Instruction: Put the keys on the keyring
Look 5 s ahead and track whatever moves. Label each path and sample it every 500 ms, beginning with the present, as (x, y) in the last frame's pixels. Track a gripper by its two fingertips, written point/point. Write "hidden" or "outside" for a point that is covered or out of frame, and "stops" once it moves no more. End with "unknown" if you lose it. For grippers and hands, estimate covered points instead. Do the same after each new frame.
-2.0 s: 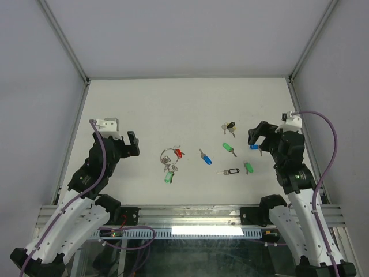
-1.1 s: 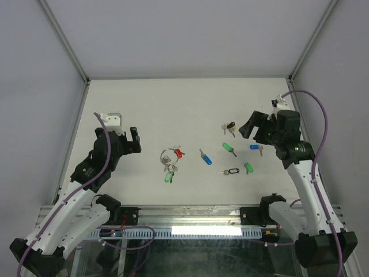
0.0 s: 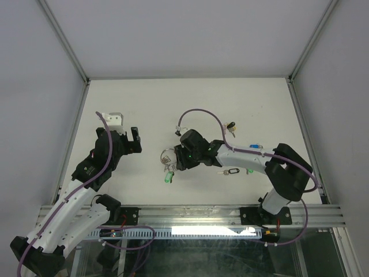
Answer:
metal keyring with tagged keys: (171, 163) (171, 163) (171, 163) (171, 163) (173, 162) (176, 162) (179, 162) (182, 167) stops
robot's left gripper: (116, 138)/(139, 138) (117, 139)/(139, 138) (117, 139)/(140, 138) (117, 139)/(140, 138) (117, 138)/(140, 138) (127, 135)/(148, 136) (146, 138)/(164, 144) (143, 137)/(162, 143) stops
robot's right gripper: (177, 168)/(183, 165) (177, 169)/(181, 168) (175, 170)/(178, 169) (175, 170)/(176, 169) (179, 169)/(179, 169) (185, 167)/(185, 167) (190, 164)/(190, 164) (196, 181)/(196, 181) stops

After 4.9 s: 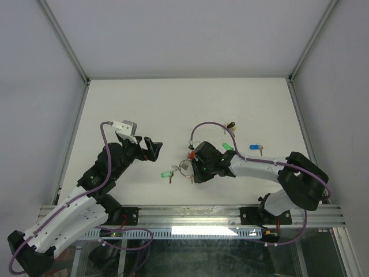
metal keyring with tagged keys: (183, 168) (183, 168) (183, 168) (183, 168) (183, 168) (184, 168) (191, 169) (197, 169) stops
robot's left gripper: (142, 137)/(162, 142) (142, 138)/(161, 143) (139, 138)/(159, 142) (137, 137)/(157, 141) (136, 138)/(156, 142) (142, 136)/(162, 142) (162, 149)/(177, 157) (180, 154)/(193, 172) (186, 149)/(197, 172) (200, 154)/(203, 173) (203, 153)/(205, 166)
robot's right gripper: (195, 181)/(198, 180) (195, 181)/(198, 180) (196, 182)/(199, 180) (193, 182)/(195, 180) (195, 180)/(195, 180) (200, 179)/(200, 179) (206, 174)/(206, 174) (209, 169)/(209, 169) (210, 167)/(210, 167) (207, 166)/(207, 166) (205, 167)/(205, 167)

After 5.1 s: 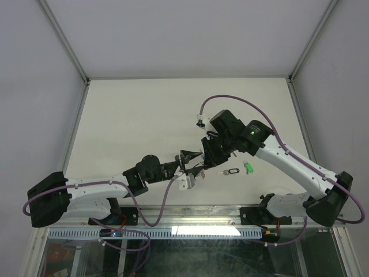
metal keyring with tagged keys: (199, 170) (199, 170) (200, 170) (200, 170) (200, 168) (200, 164) (192, 162) (188, 169) stops
robot's left gripper: (203, 154)/(205, 166) (205, 160)/(205, 170) (206, 162)/(206, 166) (205, 164)/(205, 165) (204, 158)/(204, 160) (205, 154)/(205, 156) (193, 153)/(194, 154) (189, 159)/(189, 160) (189, 160)/(189, 161) (190, 162)/(191, 164) (190, 163)/(191, 164)
robot's right gripper: (205, 167)/(205, 167) (205, 167)/(205, 167) (205, 168)/(205, 168) (205, 167)/(206, 166) (206, 157)/(212, 154) (206, 153)/(211, 151) (218, 149)/(224, 148) (227, 163)/(234, 163) (236, 159)/(245, 159) (240, 156)/(248, 153) (239, 163)/(250, 159)

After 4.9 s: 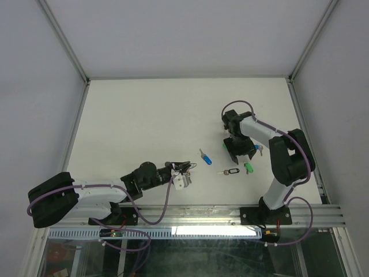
key with green tag: (248, 168) (248, 168) (248, 168) (248, 168) (248, 168) (248, 168) (248, 168) (249, 166) (244, 163) (231, 152) (220, 153)
robot's right gripper: (239, 163)/(250, 158) (240, 161)/(249, 159) (242, 161)/(247, 160) (242, 161)/(246, 160) (242, 161)/(248, 160) (243, 163)/(250, 162) (244, 164)/(249, 163) (245, 163)/(246, 163) (240, 159)/(240, 159) (230, 147)/(230, 147) (221, 148)/(221, 148)

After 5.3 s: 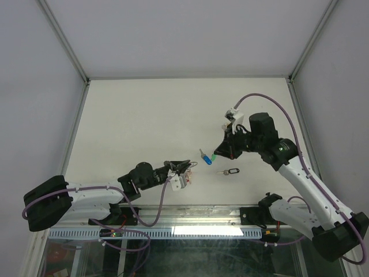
metal keyring with tagged keys: (189, 171) (189, 171) (189, 174) (188, 177) (188, 178) (188, 179) (188, 179) (187, 179) (187, 181) stops
key with green tag: (214, 156) (198, 172) (202, 165) (200, 164) (198, 169) (196, 172) (196, 174) (196, 177) stops
robot's left gripper: (191, 162)/(191, 163) (190, 162)/(190, 163) (190, 165)/(191, 166) (191, 168)/(191, 170) (191, 168)/(191, 170) (191, 169)/(192, 170) (191, 169)/(192, 170) (192, 170)/(192, 171) (192, 172)/(192, 173) (192, 175)/(192, 176) (193, 176)/(192, 177)
robot's right gripper: (214, 152)/(214, 152) (199, 168)/(199, 168) (203, 159)/(203, 159) (199, 161)/(199, 161) (197, 166)/(197, 166) (193, 166)/(193, 166) (192, 167)/(192, 167) (193, 171)/(193, 171) stops

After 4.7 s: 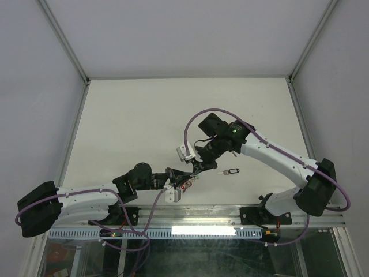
robot's right gripper: (194, 174)/(194, 174) (193, 174)/(193, 174) (193, 176)/(193, 176) (193, 178)/(193, 178) (194, 180)/(194, 180) (195, 180)/(195, 180) (195, 180)/(195, 180) (196, 180)/(196, 180) stops

